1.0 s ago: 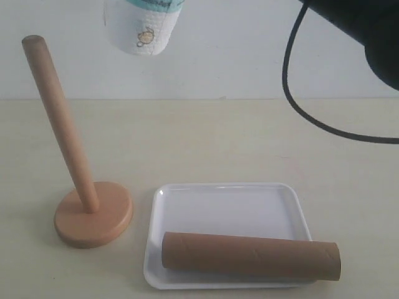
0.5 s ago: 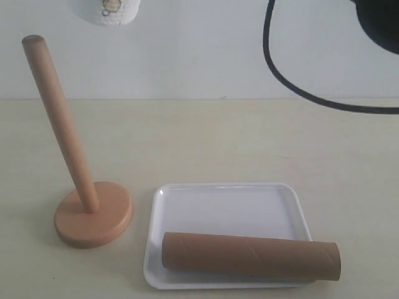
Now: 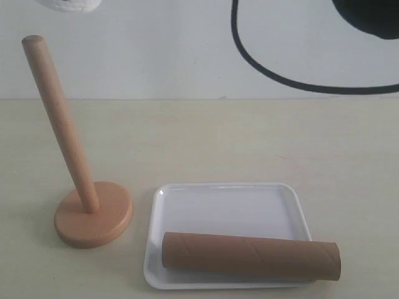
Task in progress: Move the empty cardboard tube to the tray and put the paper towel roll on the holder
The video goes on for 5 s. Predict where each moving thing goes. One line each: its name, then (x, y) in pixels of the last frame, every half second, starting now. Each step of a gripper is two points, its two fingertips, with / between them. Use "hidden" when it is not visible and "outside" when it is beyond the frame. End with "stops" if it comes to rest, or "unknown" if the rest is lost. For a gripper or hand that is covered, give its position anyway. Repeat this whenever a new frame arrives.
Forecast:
printed white paper towel roll: (70, 3) hidden (40, 12) (36, 19) (36, 37) (41, 59) (48, 86) (56, 115) (60, 130) (61, 133) (65, 145)
robot's right gripper: outside outside outside outside outside outside (9, 74)/(64, 49) (25, 99)/(75, 69) (32, 122)/(78, 92) (31, 124)/(80, 92) (34, 113)/(86, 84)

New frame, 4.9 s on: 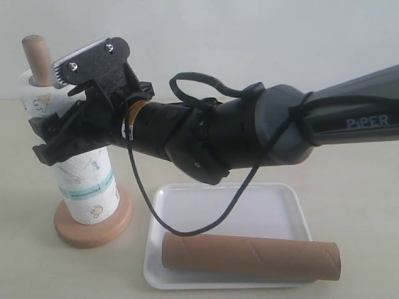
robot's right gripper: (36, 121)/(86, 91) (30, 94)/(85, 65) (12, 25)/outside (98, 1)/outside (209, 46)/(209, 46) (344, 144)/(344, 144) outside outside outside outside outside

